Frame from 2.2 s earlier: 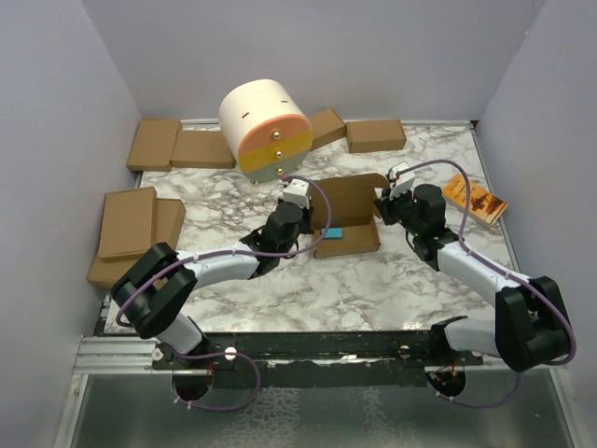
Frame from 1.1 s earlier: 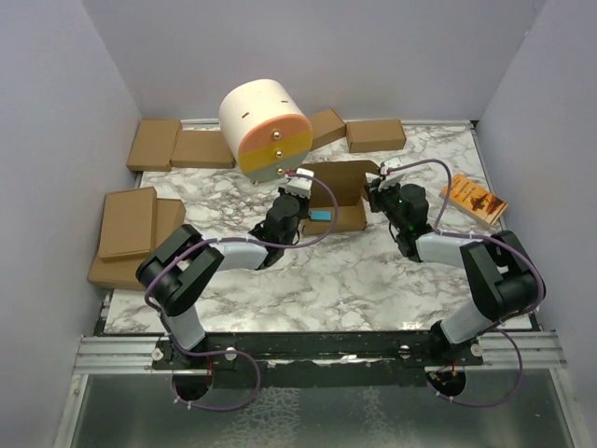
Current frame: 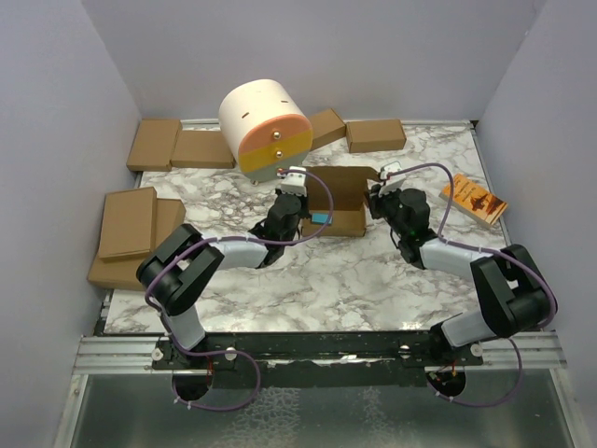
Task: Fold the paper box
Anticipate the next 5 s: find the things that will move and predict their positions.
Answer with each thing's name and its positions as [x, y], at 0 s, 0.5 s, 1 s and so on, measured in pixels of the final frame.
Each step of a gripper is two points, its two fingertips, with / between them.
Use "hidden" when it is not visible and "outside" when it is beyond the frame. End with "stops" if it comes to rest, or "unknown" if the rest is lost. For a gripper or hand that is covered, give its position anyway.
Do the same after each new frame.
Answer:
brown cardboard box: [336, 202] [335, 206] [334, 209] [333, 212] [332, 215] [332, 220] [331, 223] [331, 224] [331, 225] [331, 228] [332, 231]
small blue block: [321, 218] [320, 217] [319, 218] [318, 219] [318, 220] [319, 220] [318, 224] [318, 225] [318, 226] [318, 230] [319, 235]
robot's left gripper: [306, 191]/[306, 191] [304, 196]/[304, 196] [304, 200]/[304, 200] [303, 202]/[303, 202] [303, 206]/[303, 206] [303, 212]/[304, 213] [296, 218]/[307, 220] [287, 220]/[303, 227] [313, 183]/[318, 184] [326, 208]/[330, 209] [324, 213]/[328, 214]
robot's right gripper: [365, 192]/[367, 191] [365, 200]/[368, 199] [363, 203]/[366, 202] [361, 205]/[363, 204] [359, 209]/[362, 209] [361, 217]/[364, 216] [361, 218]/[364, 217] [361, 218]/[364, 217] [361, 218]/[364, 217] [361, 223]/[369, 220] [370, 230]/[385, 219]

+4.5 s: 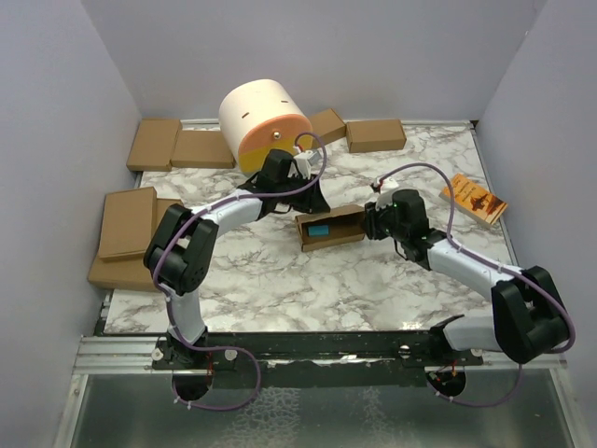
brown cardboard box: [331, 228] [332, 231] [332, 235] [332, 239] [327, 240] [327, 241] [332, 242] [334, 249] stops
robot's left gripper: [326, 208]/[330, 209] [324, 213]/[328, 214] [323, 215]/[327, 217] [321, 221]/[325, 222] [319, 225]/[323, 226] [320, 225]/[324, 226] [320, 228]/[324, 229] [321, 233]/[325, 234] [321, 231]/[325, 232] [299, 230]/[307, 233] [285, 234]/[302, 238]
robot's right gripper: [361, 223]/[369, 220] [370, 230]/[385, 220] [362, 237]/[364, 221] [339, 225]/[339, 222] [346, 250]/[346, 248] [344, 247]/[340, 229] [338, 235]/[339, 231] [345, 247]/[345, 243] [341, 247]/[341, 242] [339, 249]/[340, 246] [351, 225]/[354, 216]

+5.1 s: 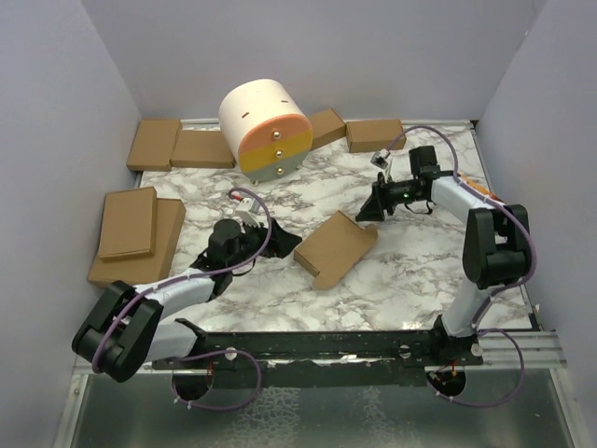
brown cardboard box: [335, 249] [336, 249] [338, 246] [340, 244] [342, 243] [342, 243] [342, 243] [342, 242] [341, 236] [339, 222] [336, 222]
robot's left gripper: [285, 235]/[301, 238] [286, 235]/[302, 237] [285, 239]/[301, 239] [288, 249]/[303, 243] [294, 253]/[308, 244] [298, 255]/[312, 244] [307, 248]/[317, 237] [309, 246]/[315, 238] [308, 238]/[312, 228] [309, 229]/[313, 215] [303, 234]/[307, 219]
robot's right gripper: [355, 219]/[359, 211] [351, 224]/[354, 221] [356, 221]/[358, 221] [360, 222]/[361, 222] [361, 222]/[362, 222] [361, 222]/[362, 222] [361, 222]/[362, 223] [361, 223]/[363, 224] [380, 198]/[384, 182] [359, 238]/[352, 200] [348, 248]/[339, 215]

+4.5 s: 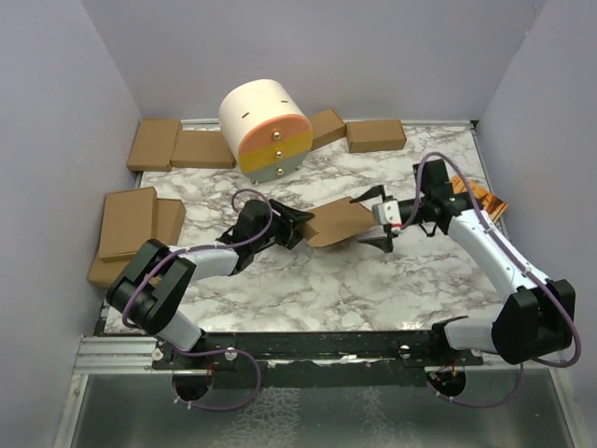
brown cardboard box: [339, 222] [336, 222] [334, 222] [331, 221] [336, 215] [340, 209] [346, 206] [351, 208] [351, 204] [353, 203] [340, 201]
robot's left gripper: [308, 230]/[312, 215] [303, 234]/[307, 219] [304, 234]/[307, 218] [304, 232]/[307, 216] [295, 237]/[298, 209] [264, 227]/[281, 220] [292, 214]/[305, 229] [323, 221]/[329, 228] [332, 210]/[337, 211] [338, 207]/[339, 206] [325, 204]/[327, 202]
robot's right gripper: [359, 239]/[352, 201] [347, 248]/[339, 215] [337, 242]/[333, 216] [331, 232]/[330, 217] [332, 231]/[333, 215] [342, 203]/[346, 187] [348, 210]/[348, 204] [351, 204]/[349, 205] [352, 199]/[350, 202] stops

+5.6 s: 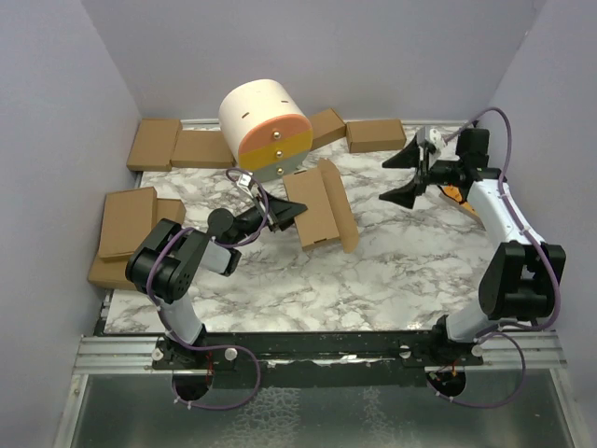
brown cardboard box: [320, 207] [320, 216] [319, 219] [320, 221] [320, 221] [320, 222] [320, 221] [322, 225] [323, 234] [325, 238] [327, 242]
robot's left gripper: [306, 210]/[306, 205] [306, 218]/[305, 212] [306, 221]/[305, 214] [306, 223]/[306, 216] [306, 224]/[306, 216] [307, 225]/[306, 219] [307, 224]/[307, 217] [308, 226]/[308, 221] [309, 231]/[309, 230] [312, 235]/[312, 235] [314, 235]/[313, 234]
robot's right gripper: [379, 197]/[381, 167] [376, 245]/[370, 207] [358, 270]/[348, 243] [354, 259]/[347, 241] [350, 257]/[347, 246] [347, 256]/[346, 251] [346, 253]/[345, 248] [354, 240]/[350, 217] [362, 205]/[362, 192] [352, 199]/[351, 192] [351, 200]/[351, 199]

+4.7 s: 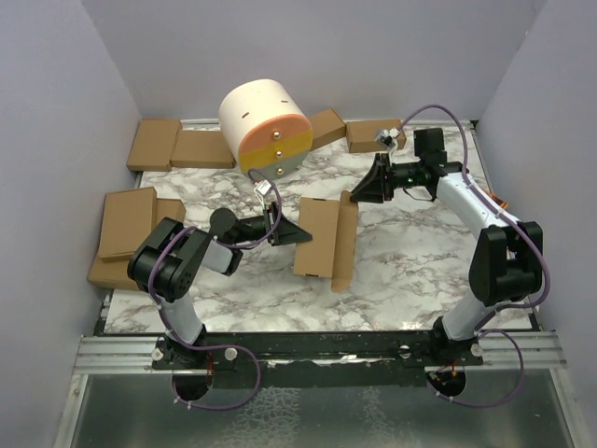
brown cardboard box: [326, 239] [328, 244] [328, 240] [328, 232] [327, 226] [326, 226] [329, 222] [328, 220] stops
robot's left gripper: [312, 235]/[312, 235] [315, 235]/[315, 234] [315, 233]/[314, 232] [316, 226]/[315, 225] [317, 221]/[316, 219] [323, 224]/[323, 222] [319, 219]/[319, 216] [314, 220]/[313, 213] stops
robot's right gripper: [351, 197]/[351, 194] [354, 208]/[354, 206] [374, 187]/[377, 175] [363, 223]/[364, 222] [354, 226]/[354, 224] [343, 232]/[343, 230] [364, 234]/[363, 212] [366, 270]/[358, 234] [353, 264]/[346, 245] [347, 255]/[346, 249] [347, 253]/[346, 251]

